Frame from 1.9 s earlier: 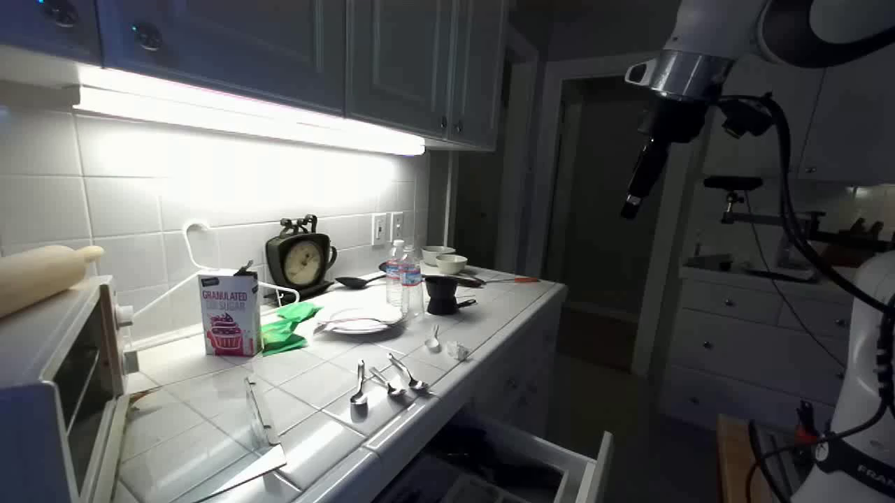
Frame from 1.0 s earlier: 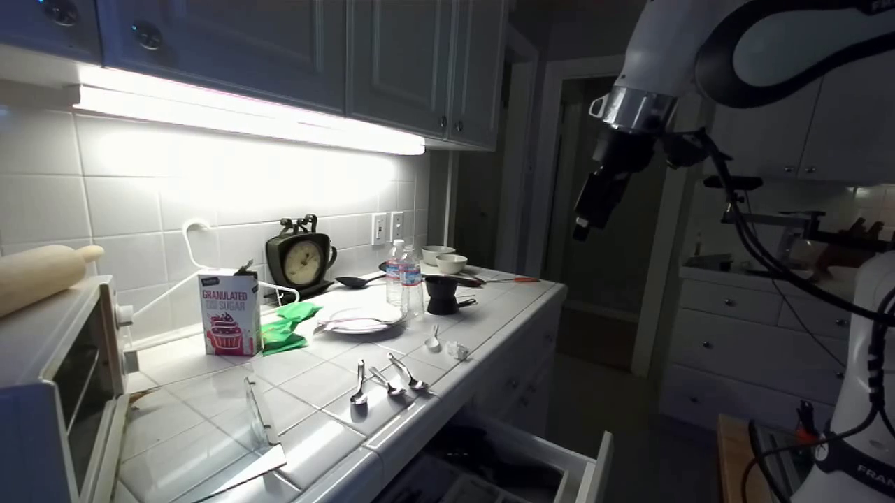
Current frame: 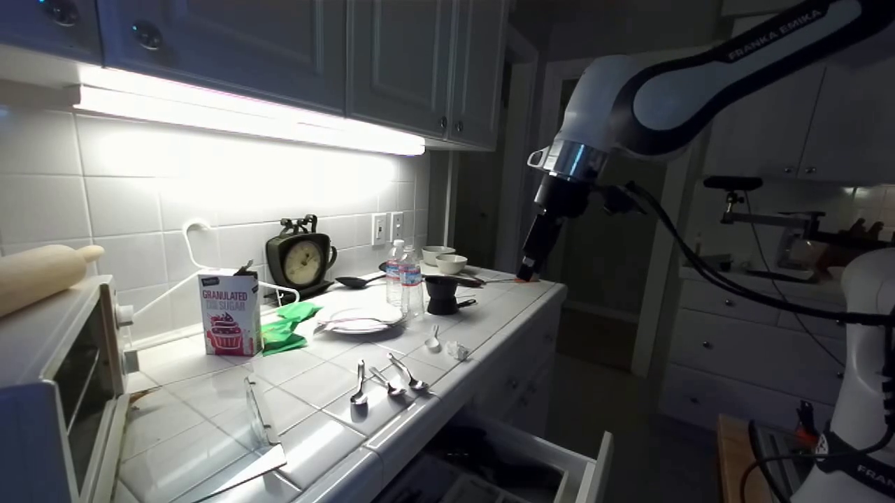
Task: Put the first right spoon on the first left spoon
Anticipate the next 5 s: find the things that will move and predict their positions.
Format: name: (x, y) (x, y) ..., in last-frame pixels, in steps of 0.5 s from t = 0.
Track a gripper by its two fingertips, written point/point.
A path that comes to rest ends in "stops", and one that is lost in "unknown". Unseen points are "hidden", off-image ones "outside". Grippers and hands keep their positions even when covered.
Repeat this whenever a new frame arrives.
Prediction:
gripper: (532, 271)/(522, 279) (534, 277)/(514, 285) (516, 299)/(483, 308) (496, 307)/(462, 318) (497, 315)/(459, 322) (461, 338)/(423, 342) (439, 350)/(402, 356) (422, 362)/(395, 368) (410, 367)/(403, 368) stops

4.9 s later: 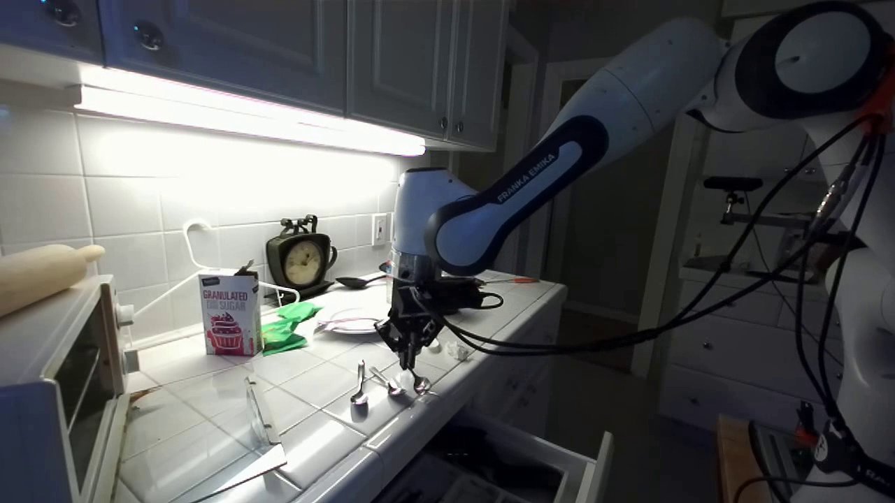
gripper: (409, 364)/(405, 365) (394, 370)/(389, 370) (405, 368)/(379, 369) (429, 369)/(385, 377) (432, 374)/(389, 384) (433, 369)/(390, 379) (442, 365)/(401, 375) (444, 369)/(404, 380) (438, 371)/(399, 382) (431, 376)/(404, 384) (418, 378)/(413, 380)

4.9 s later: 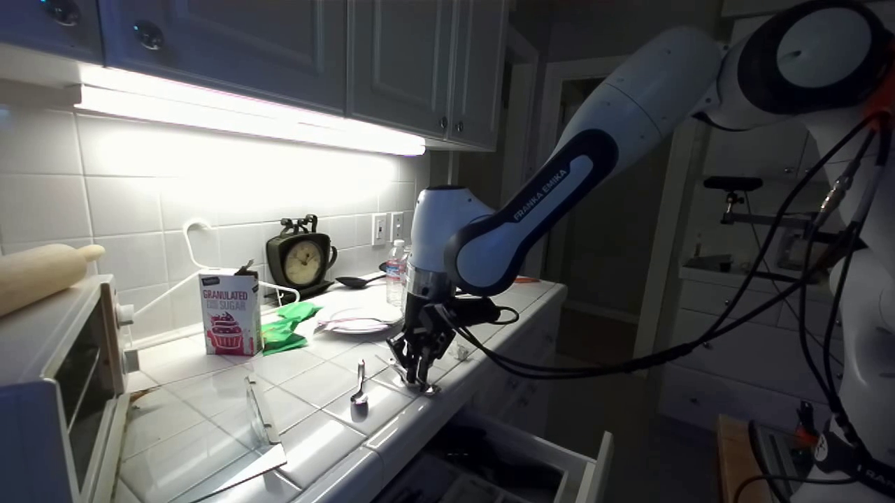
metal spoon: (420, 383) (420, 381) (421, 380) (420, 376) (416, 366) (400, 366) (385, 366) (367, 372) (359, 377) stops
gripper: (421, 377)/(410, 380) (417, 378)/(414, 379) (417, 376)/(414, 377) (418, 374)/(415, 374) (415, 364)/(412, 364) (405, 362)/(402, 363) (382, 365)/(378, 365) (366, 371)/(363, 371) (357, 376)/(353, 376) stops

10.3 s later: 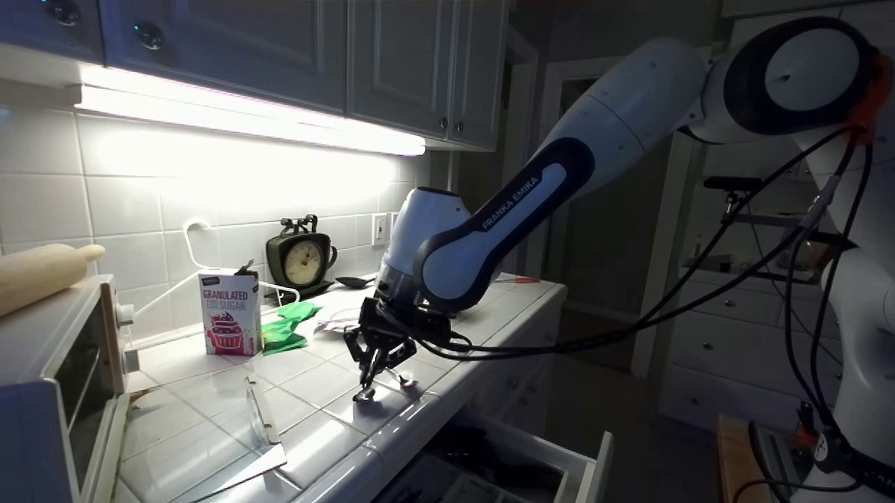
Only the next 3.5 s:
gripper: (367, 380)/(363, 380) (367, 381)/(363, 380) (366, 381)/(363, 380) (366, 381)/(362, 380) (375, 384)/(355, 380) (385, 383)/(346, 375) (406, 356)/(357, 353) (424, 324)/(385, 332)

